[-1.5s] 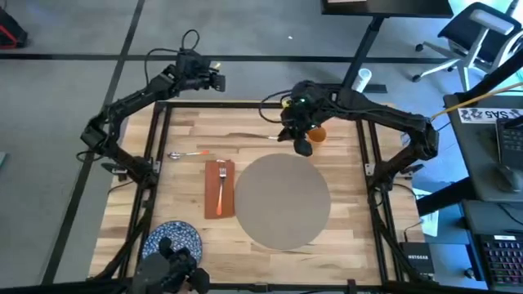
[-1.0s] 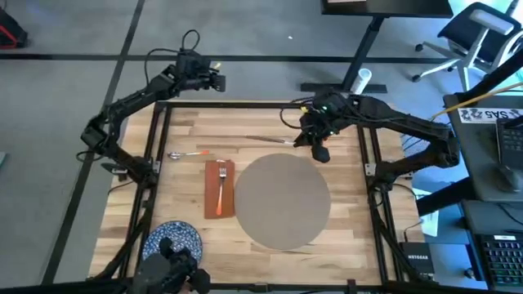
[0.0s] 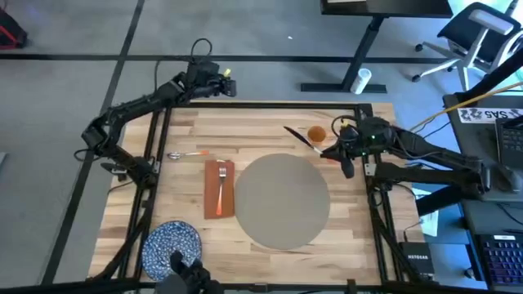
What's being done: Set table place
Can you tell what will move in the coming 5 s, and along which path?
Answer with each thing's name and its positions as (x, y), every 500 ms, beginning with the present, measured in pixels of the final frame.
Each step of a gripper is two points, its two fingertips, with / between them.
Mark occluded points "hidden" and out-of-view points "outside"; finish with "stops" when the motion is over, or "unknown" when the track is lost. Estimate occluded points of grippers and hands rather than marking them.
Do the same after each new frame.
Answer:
orange-handled knife: (311, 145) (310, 151) (309, 157) (305, 164) (300, 171) (299, 175) (302, 182) (304, 186) (302, 193) (298, 199) (299, 198)
left gripper: (217, 93)/(217, 89) (222, 101)/(223, 97) (228, 108)/(228, 104) (230, 113)/(231, 109) (232, 116)/(232, 112) (232, 118)/(233, 114) (233, 120)/(234, 116) (234, 123)/(235, 119) (235, 127)/(236, 122) stops
right gripper: (320, 156)/(323, 152) (317, 165)/(320, 161) (314, 174)/(318, 171) (309, 182)/(313, 179) (303, 188)/(307, 186) (301, 192)/(305, 191) (302, 197)/(306, 196) (304, 202)/(308, 200) (301, 208)/(305, 207) (297, 214)/(302, 213) (298, 213)/(302, 212)
bottom gripper: (173, 254)/(179, 253) (182, 264)/(187, 263) (190, 273)/(196, 272) outside outside outside outside outside outside outside outside

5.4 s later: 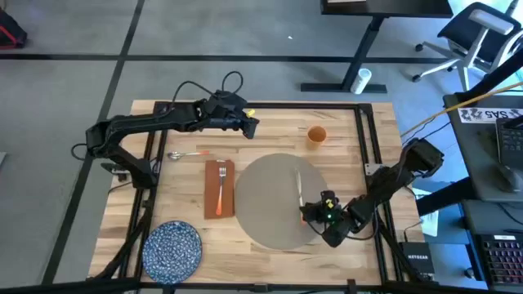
orange-handled knife: (301, 196) (304, 194) (306, 198) (306, 198) (306, 198) (304, 197) (301, 197) (300, 195) (303, 190) (304, 187) (305, 186)
left gripper: (236, 129)/(237, 125) (236, 129)/(237, 125) (236, 129)/(237, 125) (236, 129)/(237, 125) (236, 129)/(237, 125) (237, 131)/(237, 127) (237, 133)/(238, 129) (237, 136)/(238, 131) (238, 138)/(238, 134) (238, 148)/(240, 144) (240, 162)/(241, 158)
right gripper: (300, 210)/(304, 209) (303, 211)/(308, 209) (306, 212)/(311, 210) (306, 212)/(311, 210) (305, 212)/(311, 210) (303, 212)/(309, 210) (301, 212)/(306, 209) (300, 209)/(305, 207) (303, 204)/(309, 201) (306, 199)/(312, 197) (308, 195)/(314, 192)

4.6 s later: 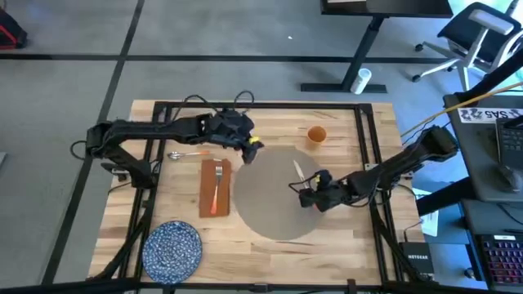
left gripper: (239, 150)/(240, 146) (240, 164)/(242, 161) (241, 179)/(243, 175) (242, 185)/(244, 181) (242, 182)/(244, 179) (242, 182)/(244, 179) (242, 182)/(244, 179) (242, 182)/(244, 179) (242, 182)/(244, 179) (242, 182)/(244, 178) (239, 177)/(241, 173)
right gripper: (306, 198)/(313, 196) (308, 195)/(314, 192) (310, 191)/(315, 187) (310, 187)/(315, 183) (306, 189)/(312, 185) (306, 197)/(313, 194) (306, 197)/(312, 195) (306, 197)/(311, 195) (305, 196)/(312, 195) (305, 196)/(313, 193) (298, 187)/(305, 184)

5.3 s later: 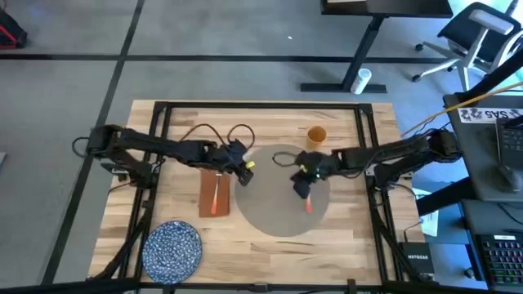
orange-handled spoon: hidden hidden hidden (188, 154) (188, 154) (188, 154) (188, 154) (203, 156) (218, 158) (235, 165) (236, 165)
left gripper: (236, 172)/(239, 168) (208, 170)/(212, 164) (198, 164)/(202, 154) (191, 158)/(193, 146) (193, 158)/(194, 148) (193, 157)/(193, 150) (192, 154)/(192, 151) (205, 157)/(206, 155) (217, 159)/(221, 158) (234, 164)/(237, 163) (234, 163)/(238, 163)
right gripper: (292, 180)/(297, 175) (279, 153)/(284, 148) (278, 151)/(282, 146) (276, 150)/(280, 145) (276, 150)/(280, 145) (276, 150)/(280, 145) (276, 150)/(280, 145) (280, 146)/(284, 141) stops

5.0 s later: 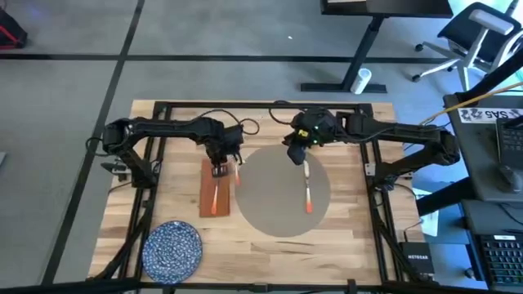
orange-handled spoon: (236, 165) (239, 165) (243, 165) (245, 165) stops
left gripper: (234, 163)/(238, 163) (237, 163)/(241, 163) (240, 162)/(245, 163) (243, 162)/(248, 163) (243, 161)/(248, 162) (243, 158)/(250, 159) stops

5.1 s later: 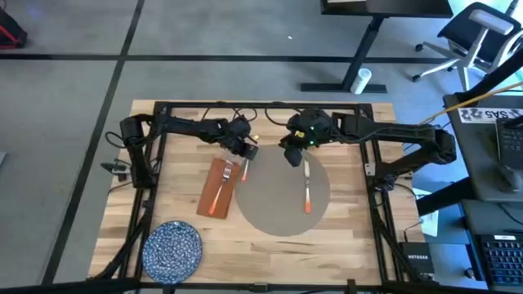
orange-handled spoon: (247, 162) (240, 166) (239, 170) (242, 172) stops
left gripper: (246, 155)/(249, 156) (240, 159)/(243, 160) (239, 163)/(243, 163) (243, 164)/(247, 165) stops

